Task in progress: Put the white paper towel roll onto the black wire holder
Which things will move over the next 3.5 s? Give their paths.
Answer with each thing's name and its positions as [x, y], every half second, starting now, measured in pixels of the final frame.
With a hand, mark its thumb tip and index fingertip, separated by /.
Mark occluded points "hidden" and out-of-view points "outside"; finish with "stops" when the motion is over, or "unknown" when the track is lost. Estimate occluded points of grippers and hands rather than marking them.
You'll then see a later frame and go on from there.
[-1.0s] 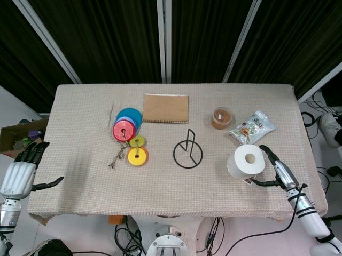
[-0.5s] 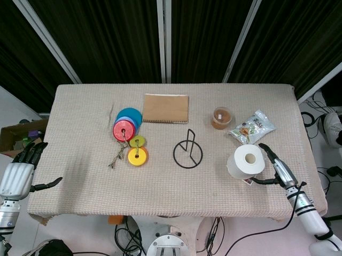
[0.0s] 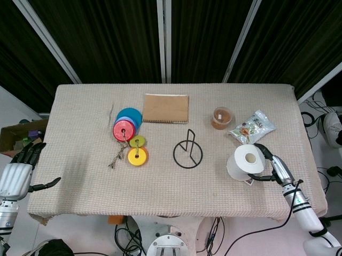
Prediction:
white paper towel roll: [245, 162] [246, 152] [232, 134] [204, 125] [195, 127] [194, 133] [193, 144] [191, 148]
left robot hand: [61, 178]/[46, 143] [60, 178]/[46, 143] [60, 178]/[45, 143] [58, 177]/[43, 143] [56, 177]/[41, 143] [55, 177]/[40, 143] stops
right robot hand: [248, 174]/[253, 144] [249, 166]/[257, 134] [238, 154]/[245, 114] [210, 147]/[212, 103] [199, 145]/[200, 105] [197, 148]/[198, 112] [198, 153]/[200, 113] [227, 165]/[227, 126]

